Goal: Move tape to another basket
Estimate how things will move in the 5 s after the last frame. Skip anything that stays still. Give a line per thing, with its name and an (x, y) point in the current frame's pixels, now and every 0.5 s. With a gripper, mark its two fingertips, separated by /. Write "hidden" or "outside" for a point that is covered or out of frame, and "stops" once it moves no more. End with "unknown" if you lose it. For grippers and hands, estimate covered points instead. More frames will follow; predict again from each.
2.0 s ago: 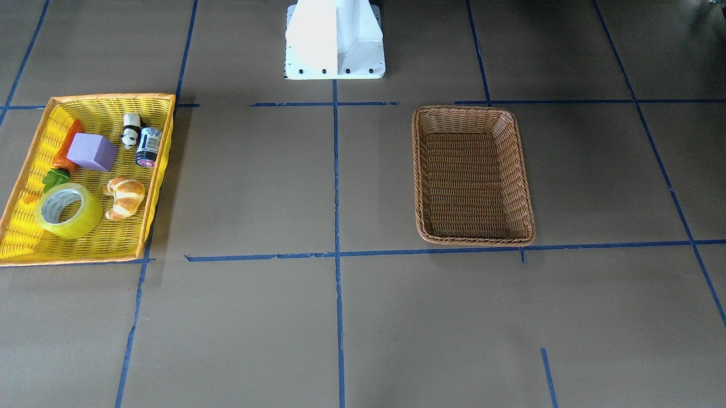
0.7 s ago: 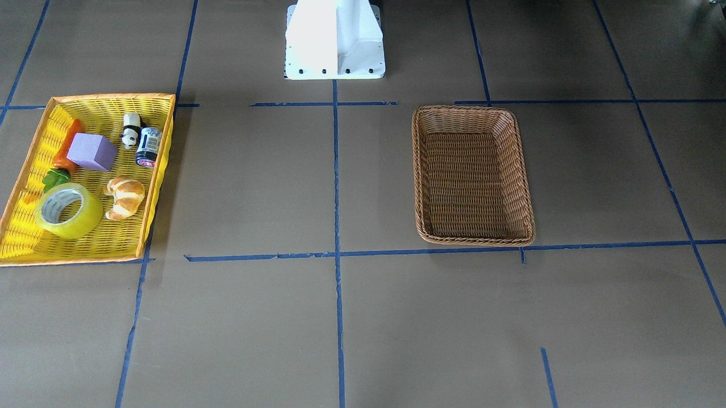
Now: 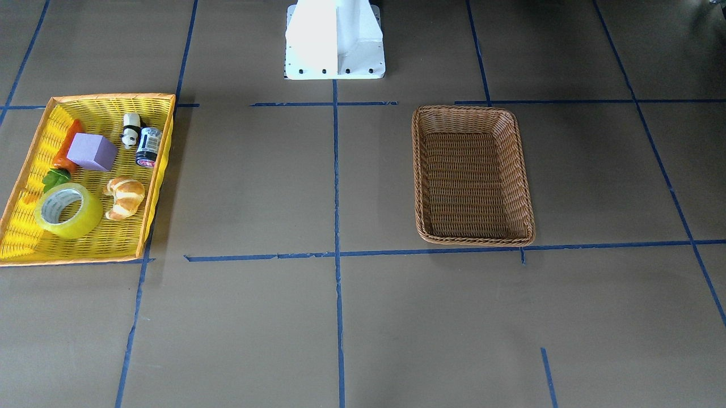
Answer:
yellow tape roll: (69, 211) (69, 211) (69, 211) (69, 211) (69, 211) (69, 211) (69, 211) (69, 211) (69, 211) (64, 212) (52, 215)
robot's right gripper: outside outside outside outside (46, 191)/outside (61, 204)/(15, 207) (63, 207)/(25, 209) (64, 207)/(28, 209) (68, 207)/(33, 209) (70, 208)/(38, 210) (53, 214)/(43, 214)

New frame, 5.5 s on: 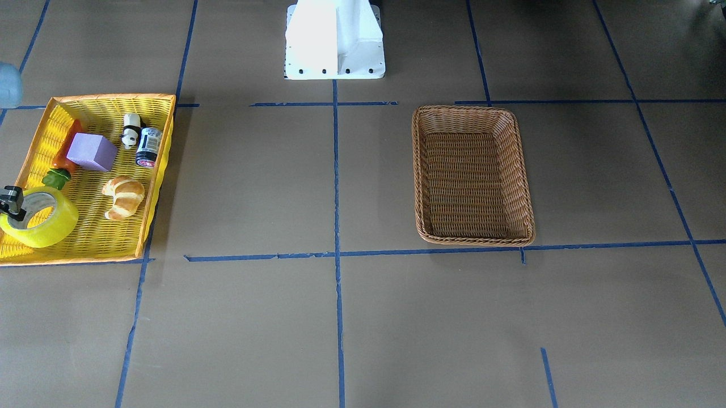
yellow tape roll: (40, 218) (36, 208) (94, 201) (160, 189) (223, 171) (255, 152) (277, 127) (303, 90) (329, 53) (349, 23) (347, 19)
robot's left gripper: outside outside outside (706, 169)/(669, 163) (644, 163)/(616, 157) (579, 151)/(556, 138) (511, 133)/(501, 114) (466, 104)/(466, 85) (430, 72)/(433, 46) (413, 51)/(417, 21) (398, 38)/(402, 6)
robot's right gripper: (23, 217)/(14, 217) (20, 209)/(11, 209) (76, 202)/(67, 203) (148, 191)/(140, 192) (217, 177)/(212, 178) (246, 156)/(241, 158) (268, 136)/(263, 139) (288, 104)/(285, 109) (332, 59)/(329, 66) (340, 30)/(337, 37) (338, 22)/(336, 29)

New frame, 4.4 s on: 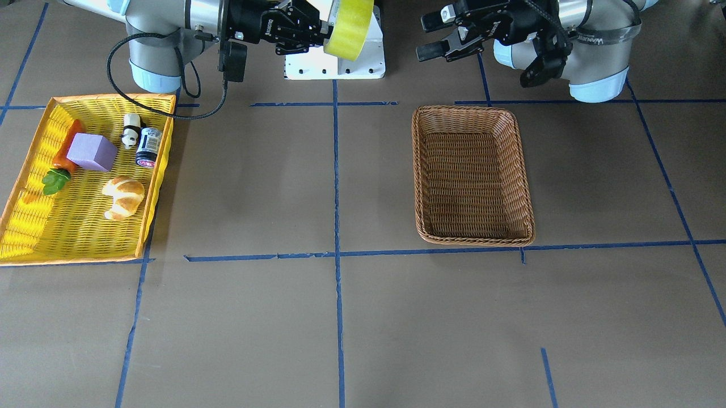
yellow tape roll: (349, 24) (347, 20) (345, 16) (345, 15) (345, 15) (345, 14) (346, 13) (348, 14) (357, 19) (367, 25) (380, 40)
robot's left gripper: (416, 55)/(421, 26) (401, 39)/(404, 8) (381, 25)/outside (358, 15)/outside (350, 11)/outside (347, 11)/outside (344, 6)/outside (344, 2)/outside (344, 3)/outside (354, 7)/(355, 0) (380, 26)/(382, 21)
robot's right gripper: (341, 35)/(338, 42) (338, 21)/(336, 28) (338, 26)/(336, 33) (338, 26)/(336, 33) (338, 26)/(336, 33) (339, 25)/(336, 32) (339, 23)/(337, 30) (342, 19)/(337, 35) (338, 7)/(329, 42) (331, 14)/(323, 48) (295, 29)/(291, 62)

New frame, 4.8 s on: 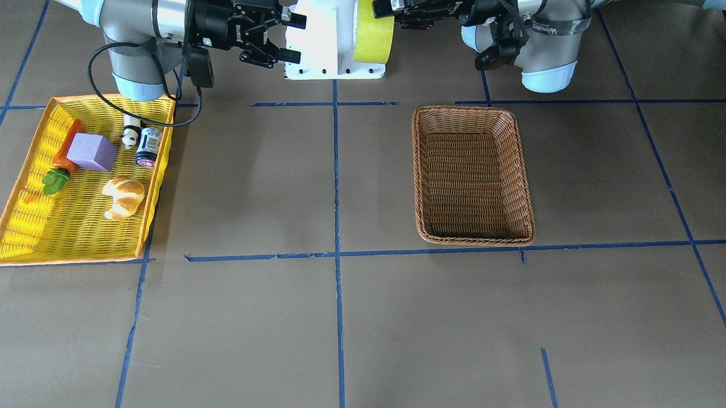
yellow tape roll: (373, 28) (393, 64) (413, 99) (433, 114) (454, 122) (470, 130) (469, 144) (467, 158) (466, 168) stops
robot's left gripper: (370, 17)/(372, 11) (397, 52)/(398, 47) (407, 97)/(405, 92) (424, 116)/(419, 112) (443, 117)/(435, 114) (454, 124)/(445, 124) (442, 124)/(433, 123) (447, 155)/(438, 154) (450, 171)/(442, 171) (458, 172)/(438, 172) (509, 167)/(467, 167)
robot's right gripper: (306, 23)/(301, 56) (274, 55)/(270, 88) (246, 135)/(226, 160) (206, 194)/(171, 207) (166, 208)/(117, 213) (113, 202)/(54, 208) (51, 186)/outside (23, 181)/outside (10, 182)/outside (3, 182)/outside outside

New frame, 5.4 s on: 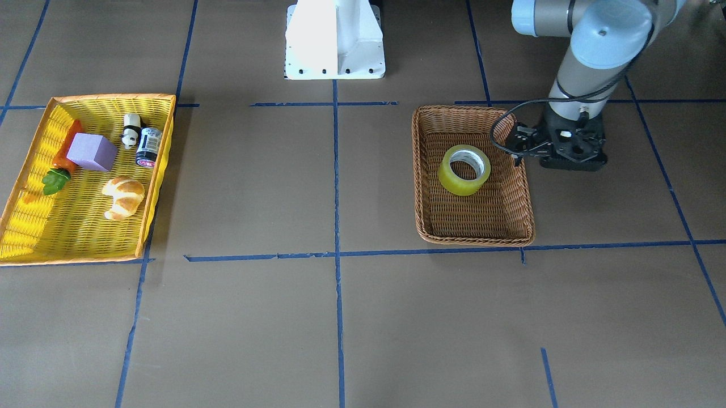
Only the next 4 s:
robot's left gripper: (563, 165)/(517, 162) (678, 155)/(628, 148) outside/(709, 125) outside outside stops

